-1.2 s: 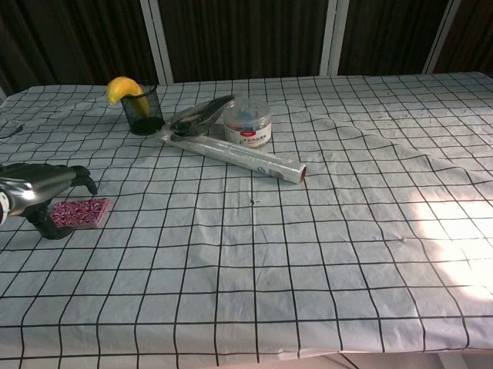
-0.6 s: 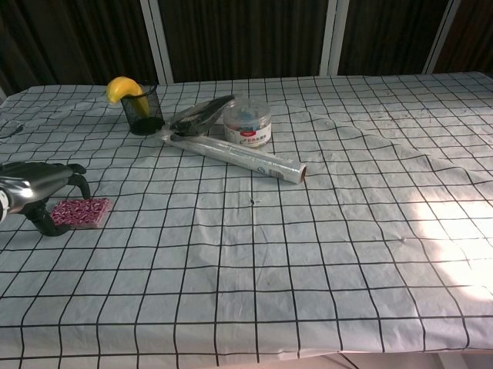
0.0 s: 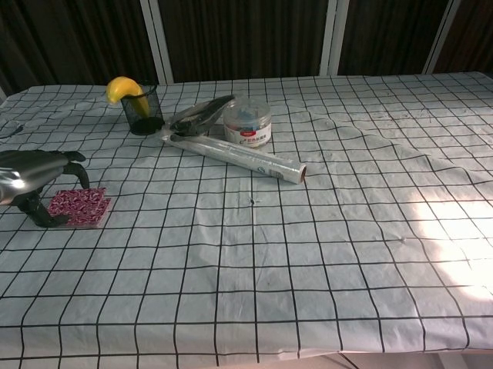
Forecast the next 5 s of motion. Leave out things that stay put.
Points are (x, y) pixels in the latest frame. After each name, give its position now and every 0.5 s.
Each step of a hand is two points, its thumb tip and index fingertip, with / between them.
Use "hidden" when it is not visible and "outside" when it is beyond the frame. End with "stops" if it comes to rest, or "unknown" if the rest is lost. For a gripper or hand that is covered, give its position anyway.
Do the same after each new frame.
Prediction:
pink patterned playing card packet: (75, 201) (21, 215) (1, 237) (2, 244) stops
pink patterned playing card packet: (79, 213) (79, 213) (79, 213) (79, 213) (79, 213) (80, 214) (82, 214) (77, 210) (57, 229) (61, 267) (61, 267)
left robot hand: (69, 218)/(87, 188) (18, 234)/(32, 200) (0, 258)/(7, 207) (14, 245)/(36, 188) (44, 233)/(72, 185) (62, 233)/(84, 195) (69, 231)/(85, 201) (64, 226)/(82, 195) (40, 246)/(67, 210) (39, 283)/(82, 225) (0, 242)/(37, 185)

